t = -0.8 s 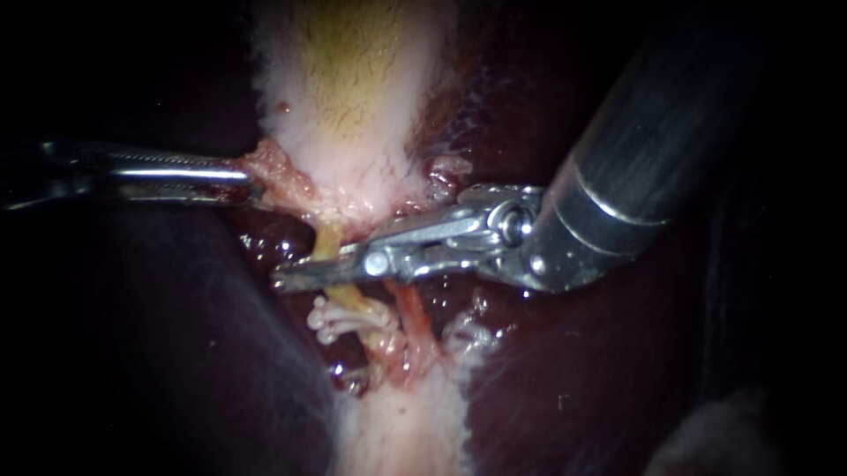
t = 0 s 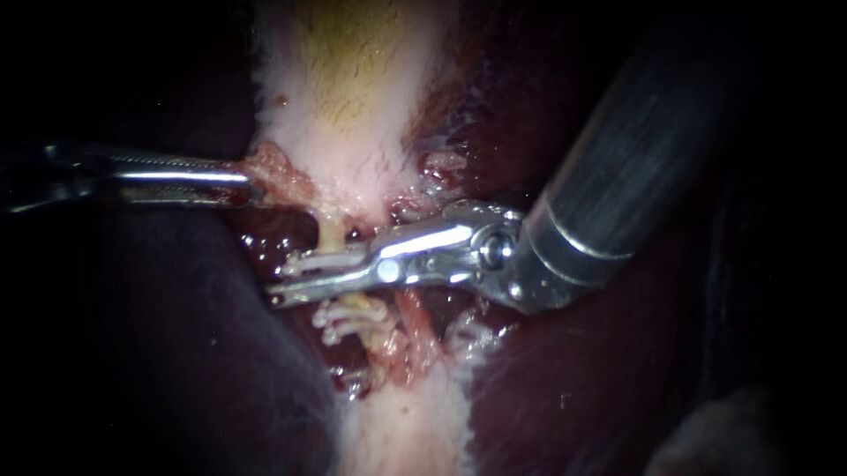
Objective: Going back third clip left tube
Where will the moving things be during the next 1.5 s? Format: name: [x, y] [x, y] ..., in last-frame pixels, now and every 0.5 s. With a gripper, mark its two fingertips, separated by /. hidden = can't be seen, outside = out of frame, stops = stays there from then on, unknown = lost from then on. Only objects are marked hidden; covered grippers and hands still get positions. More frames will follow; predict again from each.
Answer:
white surgical clip: [327, 262] [333, 254] stops
right gripper: [267, 290]/[274, 303] [316, 252]/[322, 292] [379, 222]/[385, 286] [474, 221]/[478, 295]

